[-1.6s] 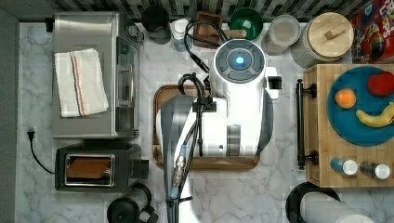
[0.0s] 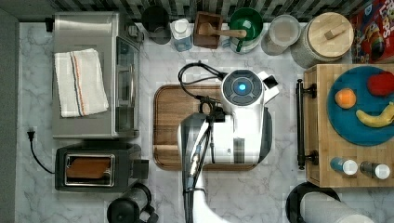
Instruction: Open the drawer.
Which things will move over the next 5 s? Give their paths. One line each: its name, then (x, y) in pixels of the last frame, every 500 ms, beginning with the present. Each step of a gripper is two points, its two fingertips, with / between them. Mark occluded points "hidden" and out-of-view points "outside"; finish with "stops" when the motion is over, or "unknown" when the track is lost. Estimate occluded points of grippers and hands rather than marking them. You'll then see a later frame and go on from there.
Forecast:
wooden drawer with black handle: (346, 126) (346, 126) (346, 126) (346, 126) (346, 126) (346, 126) (346, 126) (346, 126) (342, 126) (326, 126) (304, 126)
gripper: (255, 115)/(228, 109) (275, 116)/(247, 113) (311, 115)/(281, 113) (319, 112)/(289, 110) (313, 107)/(284, 106) (312, 116)/(286, 115) (311, 121)/(285, 120) (307, 118)/(281, 117) (303, 118)/(278, 114) (287, 114)/(262, 110) (258, 113)/(233, 110)

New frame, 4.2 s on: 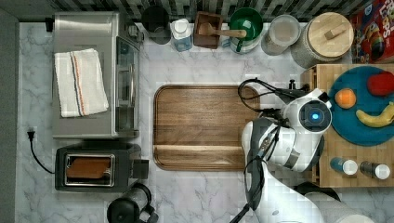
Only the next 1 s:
wooden drawer with black handle: (339, 126) (317, 126) (295, 126)
gripper: (299, 116)/(274, 113) (275, 113)/(251, 109) (247, 112)/(223, 108)

